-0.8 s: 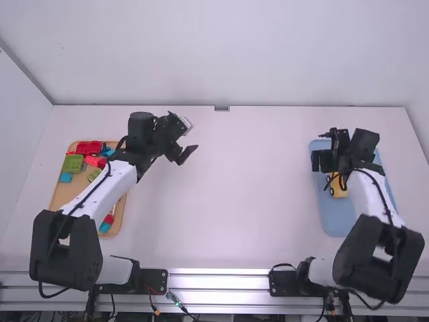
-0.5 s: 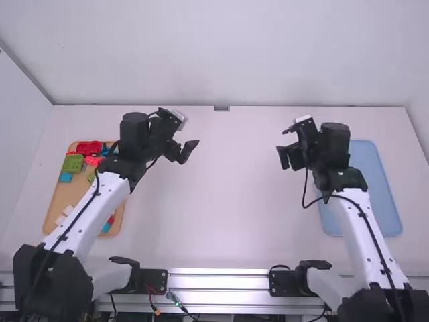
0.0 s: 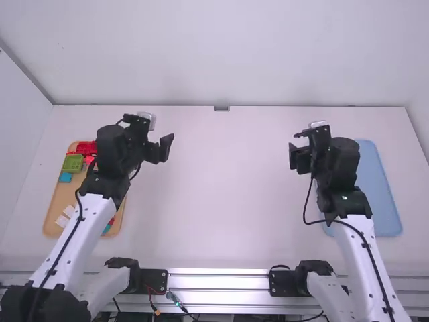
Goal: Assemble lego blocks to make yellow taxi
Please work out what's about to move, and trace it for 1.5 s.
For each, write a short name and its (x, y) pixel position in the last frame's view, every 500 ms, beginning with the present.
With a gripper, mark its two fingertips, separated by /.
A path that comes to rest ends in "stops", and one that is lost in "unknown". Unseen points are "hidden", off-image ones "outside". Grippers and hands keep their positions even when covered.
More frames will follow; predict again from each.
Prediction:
robot's left gripper: (150, 127)/(174, 135) (133, 154)/(149, 155) (139, 181)/(144, 182) (143, 190)/(143, 190)
robot's right gripper: (289, 144)/(317, 138) (305, 155)/(322, 155) (305, 181)/(310, 181) (305, 188)/(305, 188)

